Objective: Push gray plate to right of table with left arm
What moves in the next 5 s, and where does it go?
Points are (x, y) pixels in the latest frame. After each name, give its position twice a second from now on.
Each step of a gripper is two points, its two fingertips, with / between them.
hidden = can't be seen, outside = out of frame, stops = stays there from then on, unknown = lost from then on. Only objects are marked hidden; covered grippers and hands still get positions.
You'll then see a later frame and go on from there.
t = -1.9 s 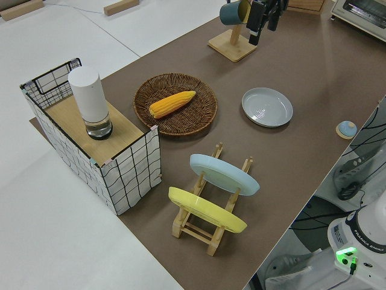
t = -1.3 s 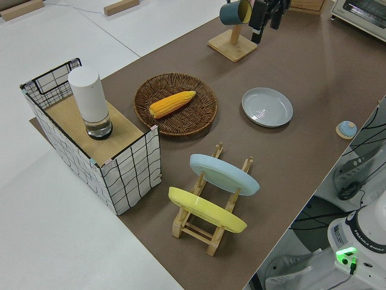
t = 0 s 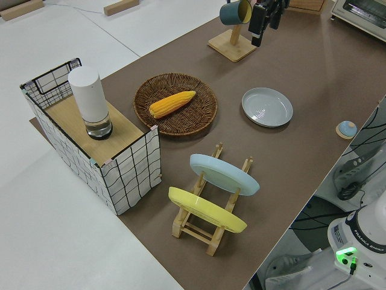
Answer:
gray plate: (267, 108) (267, 108) (267, 108) (267, 108) (267, 108) (267, 108) (268, 108) (269, 108) (271, 107) (274, 105) (279, 100)
black robot gripper: (256, 45)/(273, 28) (253, 63)/(270, 46) (251, 80)/(268, 63) (249, 97)/(266, 79) (250, 109)/(266, 91) (251, 122)/(267, 104) (253, 127)/(266, 111) (255, 125)/(263, 115) (257, 122)/(261, 118) (259, 120)/(263, 116) (266, 115)/(269, 111)

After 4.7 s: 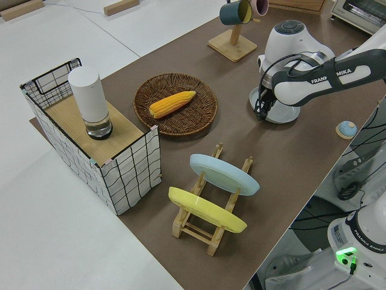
gray plate: (275, 104) (283, 96) (290, 88) (298, 80) (305, 72) (312, 67) (317, 63) stops
black robot gripper: (261, 119)/(264, 115) (270, 111)/(273, 107) (280, 103)/(283, 99) (288, 95)/(291, 91) (297, 86)/(299, 82) (304, 80)/(306, 76) (310, 76)/(313, 73) (311, 77)/(319, 68) (307, 77)/(319, 64) (304, 75)/(316, 62) (280, 78)/(294, 63)

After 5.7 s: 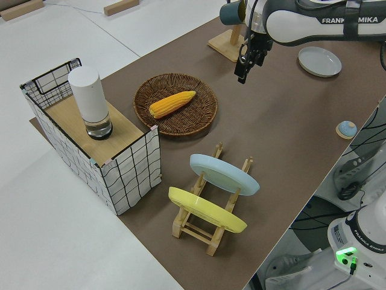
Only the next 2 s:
black robot gripper: (241, 83)/(259, 65) (255, 59)/(274, 42) (268, 38)/(288, 21) (270, 36)/(290, 19) (272, 35)/(292, 18)

